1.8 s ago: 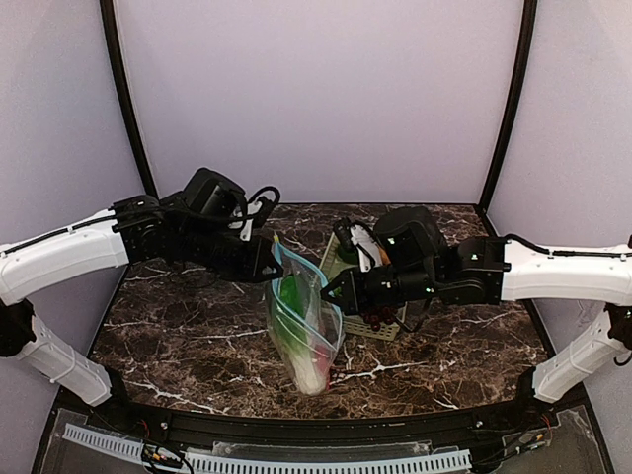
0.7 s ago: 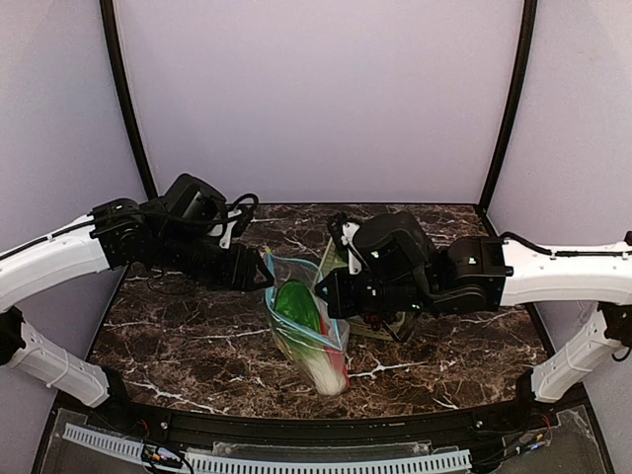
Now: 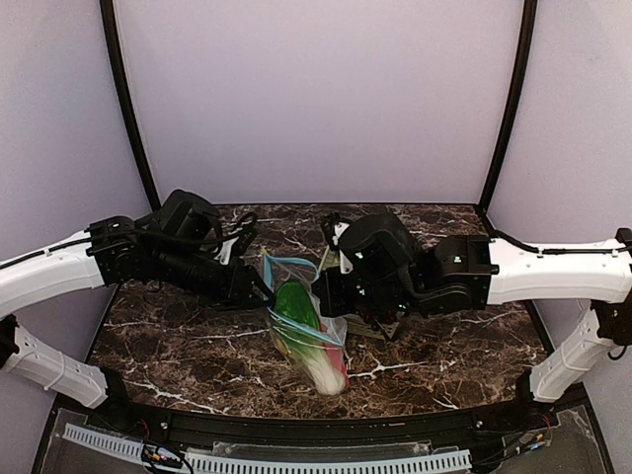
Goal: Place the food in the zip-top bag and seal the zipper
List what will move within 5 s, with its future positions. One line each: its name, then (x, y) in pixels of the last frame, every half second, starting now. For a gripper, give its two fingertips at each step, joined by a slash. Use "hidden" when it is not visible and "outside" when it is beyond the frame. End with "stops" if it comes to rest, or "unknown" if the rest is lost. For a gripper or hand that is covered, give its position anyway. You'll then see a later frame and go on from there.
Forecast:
clear zip-top bag with blue zipper: (307, 320) (306, 320) (290, 320) (294, 321) (290, 319) (273, 309) (256, 300) (250, 298) (264, 310) (272, 307) (281, 298)
green and white bok choy: (308, 335) (308, 335) (293, 331) (298, 332) (291, 330) (268, 321) (244, 312) (236, 311) (256, 324) (266, 317) (278, 304)
yellow apple: (287, 340) (287, 340) hidden hidden hidden hidden hidden (213, 305) (233, 326) (244, 322) (259, 306)
red chili pepper: (331, 348) (331, 348) (324, 341) (327, 341) (317, 340) (287, 335) (256, 331) (245, 333) (269, 346) (279, 342) (289, 332)
left gripper: (275, 297)/(273, 302) (276, 306)/(275, 310) (260, 238)/(258, 242) (252, 279)/(250, 285) (250, 297)/(249, 302) (246, 279)/(245, 284) (242, 262)/(241, 266) (241, 259)/(240, 263) (246, 281)/(245, 285) (252, 280)/(251, 284) (259, 275)/(258, 278)
right gripper: (311, 285)/(312, 289) (311, 285)/(312, 289) (297, 282)/(297, 285) (297, 286)/(298, 290) (297, 288)/(298, 292) (297, 287)/(298, 291) (296, 285)/(297, 290) (298, 286)/(299, 291) (303, 289)/(305, 297) (330, 287)/(334, 304) (356, 295)/(360, 312)

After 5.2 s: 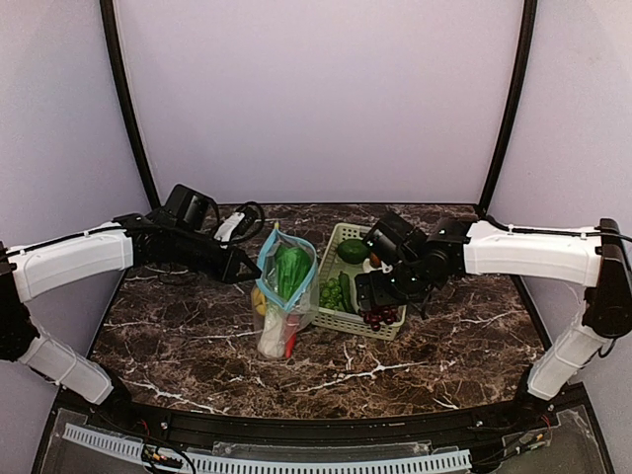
clear zip-top bag with blue zipper: (284, 294) (282, 294) (281, 295) (280, 295) (281, 298) (283, 301) (283, 304) (282, 308) (276, 314) (267, 320) (259, 327)
bunch of red grapes: (378, 308) (378, 308) (377, 306) (376, 304) (368, 285) (357, 262) (326, 254) (305, 261) (301, 271) (300, 282) (299, 292)
green and white bok choy: (282, 299) (280, 299) (280, 300) (280, 301) (280, 306) (280, 311) (280, 314) (277, 317) (272, 323) (267, 330) (262, 336)
yellow apple: (265, 301) (263, 301) (261, 302) (260, 303) (259, 307) (258, 311) (257, 314) (254, 317) (245, 324) (235, 332) (224, 341)
red chili pepper: (292, 329) (291, 330) (290, 330) (289, 331) (290, 334) (290, 338) (290, 340) (289, 340) (276, 340) (261, 341) (246, 342)
right gripper: (365, 297)/(368, 315) (363, 297)/(367, 315) (367, 296)/(371, 309) (372, 295)/(375, 304) (364, 268)/(369, 278) (355, 237)/(361, 249) (324, 225)/(331, 237) (297, 231)/(304, 246) (291, 248)/(297, 262) (289, 266)/(295, 279) (287, 284)/(293, 296)

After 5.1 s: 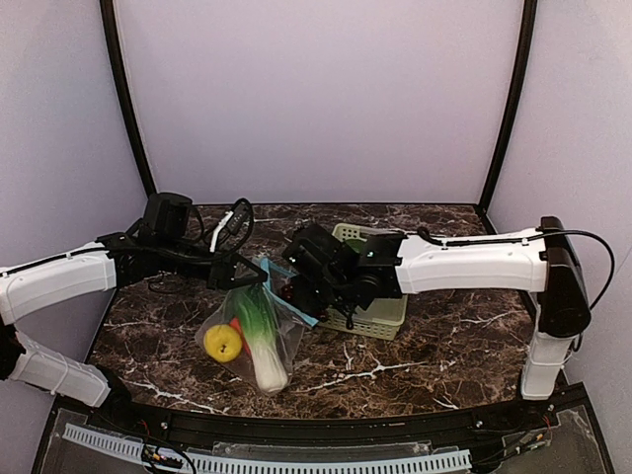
clear zip-top bag with blue zipper: (257, 328) (263, 323) (265, 324) (262, 328) (259, 330) (257, 331) (254, 332) (252, 334) (250, 339) (248, 351) (243, 365)
bunch of red grapes: (299, 294) (304, 293) (301, 291) (298, 292) (302, 300) (305, 312) (306, 321) (302, 320) (299, 319) (301, 329) (304, 341)
green and white bok choy: (261, 338) (262, 335) (263, 337) (263, 340) (263, 342) (263, 343) (261, 344) (260, 344) (260, 349) (260, 360) (256, 373)
yellow apple: (222, 343) (229, 333) (230, 335) (227, 340) (226, 342) (227, 341) (226, 340) (224, 342) (219, 349) (217, 360) (213, 373)
red chili pepper: (243, 342) (249, 338) (251, 340) (249, 342) (247, 344) (248, 344) (247, 344) (245, 345) (241, 349) (239, 360) (236, 376)
left gripper: (268, 276)/(267, 279) (268, 277)/(267, 281) (270, 279)/(269, 282) (272, 279)/(271, 283) (272, 279)/(271, 283) (272, 281)/(271, 285) (273, 282)/(272, 286) (273, 283)/(272, 287) (277, 289)/(276, 293) (286, 306)/(285, 310) (290, 317)/(288, 321)
right gripper: (286, 288)/(292, 299) (297, 284)/(303, 296) (294, 282)/(301, 294) (290, 284)/(297, 296) (285, 287)/(293, 304) (299, 293)/(305, 313) (309, 305)/(313, 322) (307, 317)/(309, 329) (301, 315)/(304, 327) (293, 323)/(297, 334) (292, 337)/(296, 346)

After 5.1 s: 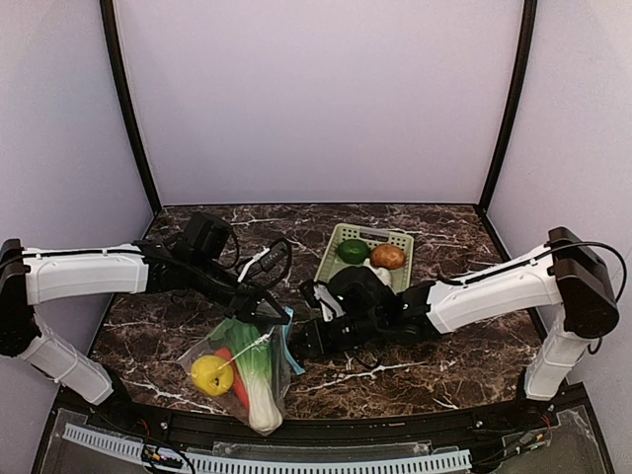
clear zip-top bag with blue zipper: (243, 366) (248, 364) (248, 364) (266, 340) (291, 317) (299, 315) (297, 315) (301, 316) (303, 315) (301, 309) (300, 306)
bunch of red grapes: (304, 342) (310, 354) (311, 357) (326, 342) (341, 335) (342, 341) (341, 342) (344, 342) (343, 336) (335, 323) (330, 316)
green and white bok choy: (256, 374) (259, 375) (259, 375) (276, 351) (291, 330) (293, 329) (292, 329) (297, 328) (299, 325) (297, 318) (296, 315)
yellow apple: (212, 374) (215, 367) (215, 367) (238, 341) (259, 313) (263, 310) (263, 310) (271, 315) (276, 318) hidden hidden
red chili pepper: (235, 378) (239, 372) (239, 372) hidden hidden hidden hidden hidden (303, 350) stops
left gripper: (290, 318)/(288, 322) (288, 318)/(286, 322) (288, 318)/(286, 322) (293, 297)/(291, 301) (302, 287)/(300, 291) (307, 293)/(305, 297) (307, 293)/(305, 297) (305, 291)/(303, 295) (301, 295)/(299, 300) (296, 309)/(295, 314) (299, 319)/(298, 324)
right gripper: (292, 339)/(296, 348) (316, 322)/(322, 335) (310, 336)/(318, 350) (316, 309)/(321, 318) (344, 310)/(347, 320) (360, 329)/(365, 342) (329, 334)/(335, 347) (344, 328)/(348, 338) (349, 320)/(352, 327) (339, 307)/(342, 315) (335, 301)/(337, 309)

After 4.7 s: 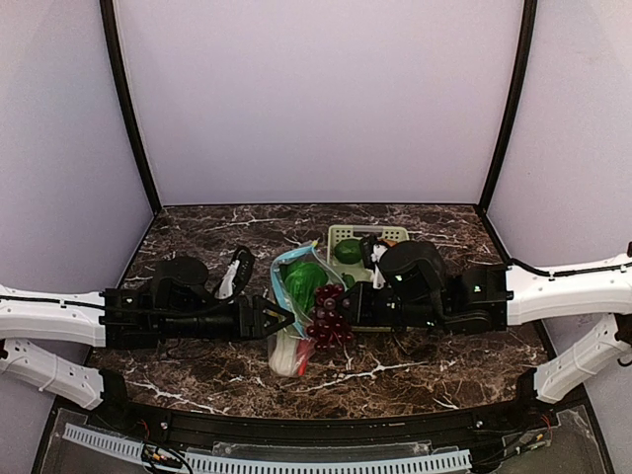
bunch of red grapes: (331, 317) (330, 316) (331, 316) (332, 329) (339, 352) (341, 366) (342, 353) (343, 351) (368, 346) (371, 275) (330, 261)
right gripper: (335, 301)/(337, 309) (334, 301)/(336, 309) (327, 297)/(330, 306) (317, 314)/(321, 324) (326, 330)/(330, 338) (332, 340)/(344, 356) (337, 366)/(347, 385) (348, 360)/(355, 374) (375, 348)/(379, 358) (383, 273)/(388, 283) (343, 251)/(349, 261)

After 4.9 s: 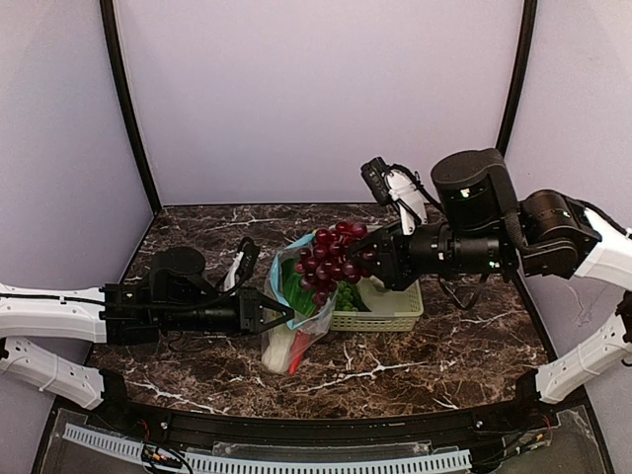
clear zip-top bag with blue zipper: (296, 303) (298, 306) (295, 313) (288, 321) (290, 323) (295, 323) (294, 321) (286, 312) stops
bunch of red grapes: (333, 259) (312, 275) (302, 297) (300, 319) (301, 329) (304, 335) (302, 336) (289, 331) (289, 327) stops
green and white bok choy: (289, 314) (288, 318) (286, 325) (282, 327) (282, 326) (282, 324) (282, 323) (275, 316) (274, 312) stops
red chili pepper: (299, 347) (298, 348) (294, 354) (283, 358) (278, 360) (274, 360) (273, 360) (262, 351) (256, 345) stops
left gripper: (294, 312)/(293, 316) (298, 311)/(297, 316) (299, 310)/(298, 315) (293, 305)/(292, 309) (292, 307)/(291, 311) (292, 311)/(291, 315) (286, 304)/(285, 309) (273, 288)/(272, 292) (268, 294)/(267, 298) stops
right gripper: (347, 249)/(353, 259) (320, 267)/(326, 276) (302, 287)/(311, 296) (294, 303)/(304, 312) (311, 291)/(321, 303) (336, 272)/(346, 284) (333, 271)/(343, 284) (360, 263)/(369, 276) (364, 274)/(375, 285) (367, 279)/(385, 284) (368, 281)/(387, 283)

